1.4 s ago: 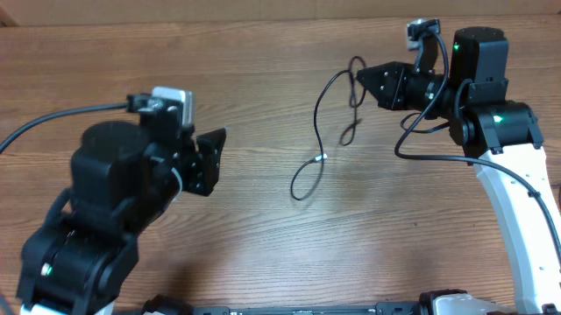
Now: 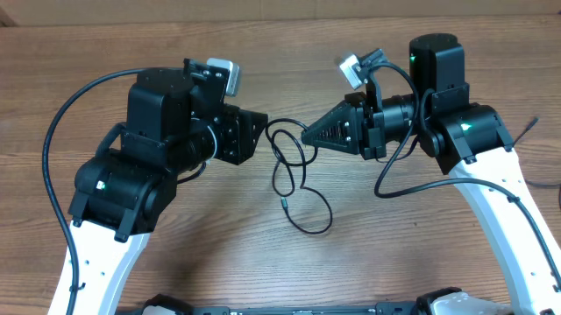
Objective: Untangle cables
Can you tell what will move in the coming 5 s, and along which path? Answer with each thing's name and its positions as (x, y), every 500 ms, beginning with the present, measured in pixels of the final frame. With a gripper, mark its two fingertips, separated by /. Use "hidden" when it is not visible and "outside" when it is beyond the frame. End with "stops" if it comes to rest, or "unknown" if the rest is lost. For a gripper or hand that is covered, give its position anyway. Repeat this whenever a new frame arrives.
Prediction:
black cable with silver plug: (297, 174) (296, 180) (294, 186) (295, 185) (297, 173) stops
robot's left gripper: (241, 111)/(266, 118) (260, 120)/(282, 112) (262, 120)/(277, 107) (270, 124)/(280, 109) (271, 143)/(281, 128) (261, 150)/(275, 133) (266, 148)/(278, 132) (268, 166)/(280, 158) (273, 160)/(281, 160) stops
robot's right gripper: (304, 139)/(304, 139) (286, 159)/(286, 159) (289, 171)/(289, 171) (294, 158)/(294, 158) (294, 136)/(294, 136) (299, 141)/(299, 141) (298, 144)/(298, 144) (299, 137)/(299, 137) (301, 135)/(301, 135) (299, 134)/(299, 134) (291, 128)/(291, 128)

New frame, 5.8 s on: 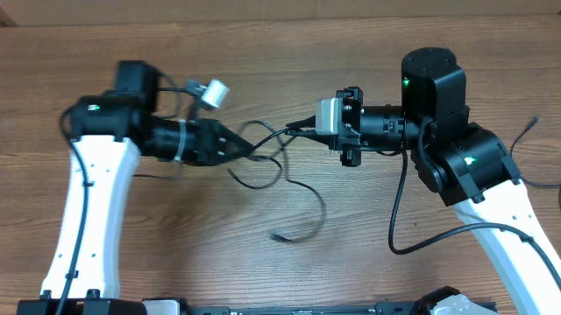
black cable with silver plug: (279, 171) (196, 157) (238, 176) (266, 181) (277, 183) (282, 185) (282, 186) (282, 176) (300, 150) (338, 119) (376, 88)
robot's left gripper: (252, 149)/(253, 149) (181, 144)/(181, 144) (224, 160)/(224, 160) (254, 168)/(254, 168) (267, 174)/(267, 174) (269, 172)/(269, 172) (270, 170)/(270, 170) (270, 170)/(271, 170) (271, 168)/(271, 168) (269, 173)/(269, 173) (269, 159)/(271, 159)
robot's right gripper: (288, 129)/(288, 129) (313, 123)/(313, 123) (314, 136)/(319, 109) (300, 132)/(307, 105) (294, 144)/(298, 107) (291, 142)/(293, 111) (279, 153)/(278, 122) (272, 134)/(272, 134) (284, 61)/(284, 61) outside (408, 26)/(408, 26)

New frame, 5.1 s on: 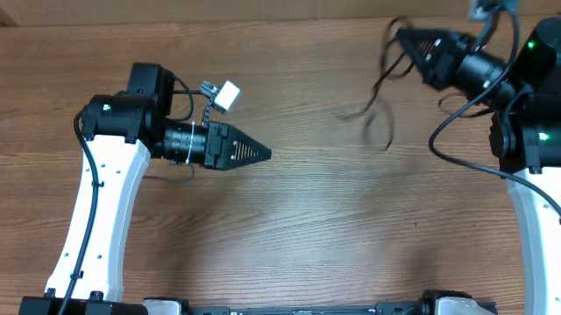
black cable with silver plug: (384, 82) (360, 118) (335, 154) (319, 177) (313, 181) (312, 183) (313, 184) (315, 185) (310, 179) (305, 173) (301, 166)
robot's left gripper: (269, 152)/(272, 152) (269, 138)/(273, 135) (265, 138)/(268, 133) (270, 149)/(278, 137) (268, 141)/(275, 128) (292, 142)/(297, 132) (297, 144)/(303, 132) (297, 142)/(303, 131) (295, 140)/(300, 128) (290, 137)/(297, 124) (281, 155)/(291, 141)
robot's right gripper: (394, 43)/(394, 43) (354, 117)/(354, 117) (310, 148)/(310, 148) (304, 140)/(304, 140) (290, 155)/(290, 155) (288, 152)/(288, 152) (290, 146)/(290, 146) (292, 137)/(292, 137) (289, 132)/(289, 132) (277, 125)/(277, 125) (290, 92)/(290, 92)

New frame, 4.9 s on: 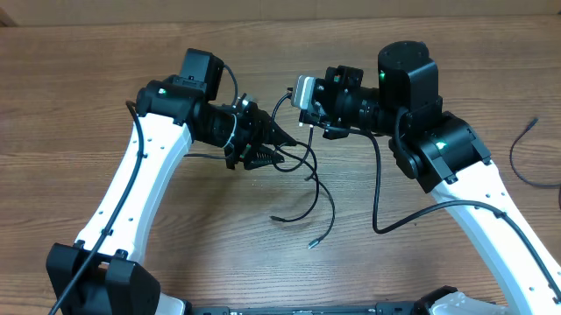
black cable with silver plug: (302, 168) (298, 160) (303, 144) (306, 140) (313, 133) (316, 130) (316, 130) (316, 130) (316, 130) (312, 132) (310, 132)
robot's left gripper: (284, 157)/(295, 142) (278, 154)/(289, 139) (279, 133)/(288, 127) (285, 121)/(293, 119) (281, 114)/(288, 113) (280, 118)/(289, 116) (280, 133)/(293, 125) (299, 144)/(313, 135) stops
robot's right gripper: (290, 92)/(290, 92) (291, 92)/(291, 92) (312, 68)/(312, 68) (324, 62)/(324, 62) (334, 60)/(335, 59) (323, 85)/(358, 66) (318, 69)/(349, 54) (333, 71)/(350, 72) (315, 81)/(334, 82) (305, 82)/(305, 82) (294, 88)/(324, 88)

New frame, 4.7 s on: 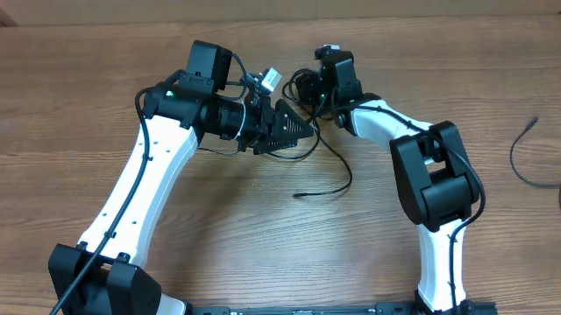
black cable with silver plug: (310, 132) (310, 132) (311, 129) (312, 123) (314, 118) (322, 136) (323, 156) (311, 176) (318, 161) (422, 107) (537, 134)
robot's left gripper: (299, 141)/(314, 132) (299, 141)/(314, 132) (300, 142)/(315, 132) (299, 140)/(314, 130) (275, 128)/(291, 114) (273, 130)/(290, 115) (272, 131)/(291, 115) (271, 130)/(290, 115) (271, 130)/(290, 115) (269, 141)/(289, 125) (269, 144)/(288, 127)
robot's right gripper: (298, 82)/(315, 83) (298, 95)/(322, 95) (310, 107)/(321, 107) (314, 103)/(314, 103) (335, 38)/(335, 38) (347, 98)/(347, 98) (323, 134)/(323, 134) (307, 154)/(307, 154) (316, 137)/(317, 137) (477, 42)/(477, 42) outside

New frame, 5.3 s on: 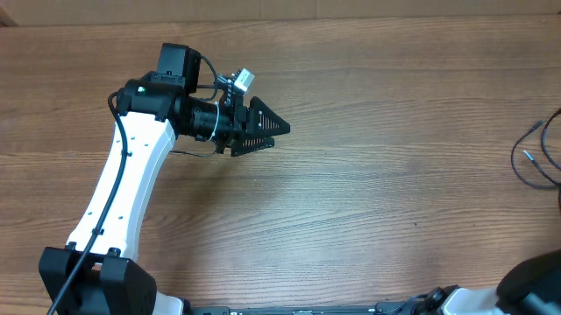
robot's left gripper: (277, 140)/(290, 129) (222, 132)/(248, 137) (156, 185)/(182, 188) (143, 168)/(202, 175) (160, 177)/(212, 180) (79, 148)/(139, 130) (56, 168)/(133, 163) (110, 172)/(171, 169) (127, 177)/(180, 174) (135, 186)/(185, 183) (135, 186)/(185, 183)
robot's right gripper: outside (453, 78)/(516, 63) (439, 186)/(503, 175) (445, 178)/(512, 169) stops

